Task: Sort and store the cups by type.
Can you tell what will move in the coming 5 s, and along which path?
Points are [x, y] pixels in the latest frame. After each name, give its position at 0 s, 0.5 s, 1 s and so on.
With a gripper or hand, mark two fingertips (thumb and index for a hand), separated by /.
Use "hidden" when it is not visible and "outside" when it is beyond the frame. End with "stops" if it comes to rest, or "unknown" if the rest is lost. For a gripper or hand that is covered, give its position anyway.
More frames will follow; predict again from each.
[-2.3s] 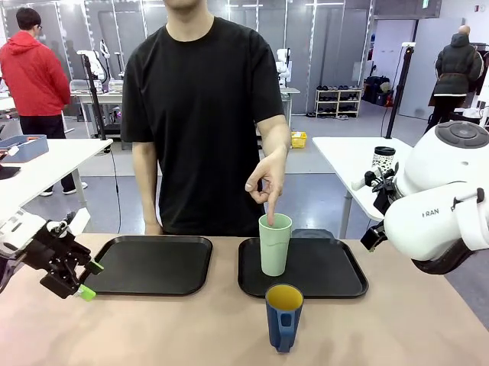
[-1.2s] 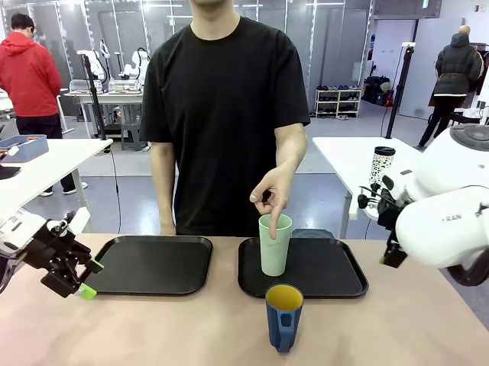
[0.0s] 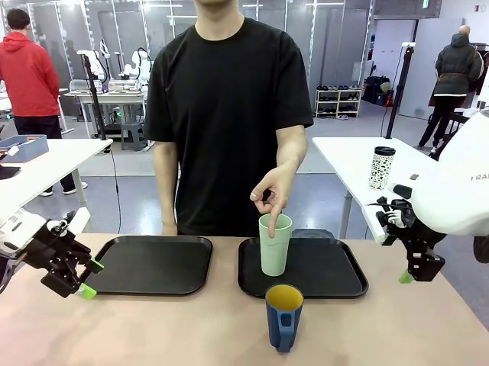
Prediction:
robot's right gripper: [387, 247]/[403, 281] [359, 254]/[373, 287] [327, 267]/[337, 303] [315, 270]/[324, 306] [317, 268]/[326, 304] [317, 269]/[326, 305] [314, 271]/[328, 303] [307, 275]/[324, 305] [297, 281]/[315, 311] [291, 287]/[308, 316] [285, 293]/[304, 323]

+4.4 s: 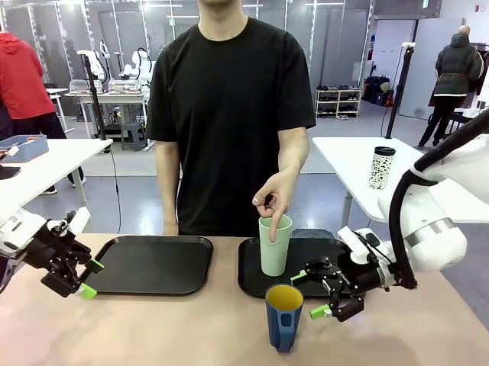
blue mug with yellow interior: [284, 317] [284, 317] [284, 318] [283, 318] [281, 319] [281, 319] [281, 319] [281, 319] [279, 318] [275, 302] [271, 291]
human hand: [255, 202]/[273, 241] [256, 204]/[273, 243] [256, 204]/[274, 243] [256, 203]/[274, 242] [257, 203]/[274, 241] [256, 203]/[274, 241] [256, 203]/[273, 241] [255, 203]/[273, 242] [255, 204]/[273, 242] [301, 193]/[305, 211] [317, 199]/[316, 208]
robot's right gripper: [292, 285]/[309, 314] [287, 292]/[305, 321] [281, 297]/[299, 326] [272, 303]/[290, 333] [269, 305]/[287, 335] [266, 305]/[284, 334] [263, 305]/[281, 334] [262, 304]/[280, 333] [261, 310]/[273, 331] [260, 302]/[273, 325] [253, 273]/[259, 293]

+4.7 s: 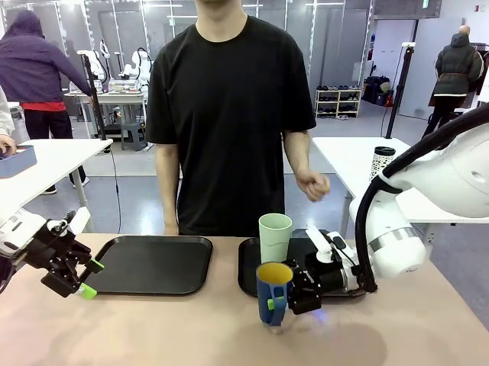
blue mug with yellow interior: [274, 294] [270, 290] [266, 286] [262, 283] [229, 282] [198, 273] [180, 261] [171, 254] [168, 256] stops
human hand: [324, 188]/[321, 195] [313, 207]/[312, 216] [302, 225]/[304, 237] [291, 244]/[295, 258] [290, 244]/[293, 258] outside outside outside outside outside outside
robot's right gripper: [258, 287]/[267, 308] [252, 273]/[258, 293] [254, 274]/[260, 294] [249, 274]/[254, 293] [216, 272]/[216, 292] [187, 264]/[183, 282] [172, 250]/[166, 268] [167, 244]/[158, 260] [165, 247]/[155, 262] [167, 248]/[156, 262] [169, 249]/[157, 263]

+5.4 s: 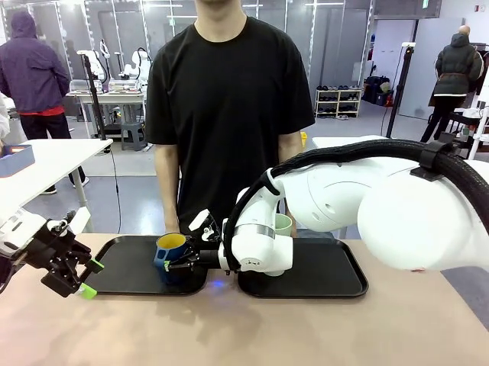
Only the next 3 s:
robot's right gripper: [172, 247]/[158, 264] [174, 248]/[159, 264] [179, 251]/[164, 267] [187, 255]/[171, 271] [195, 261]/[178, 277] [205, 259]/[188, 275] [205, 258]/[188, 274]

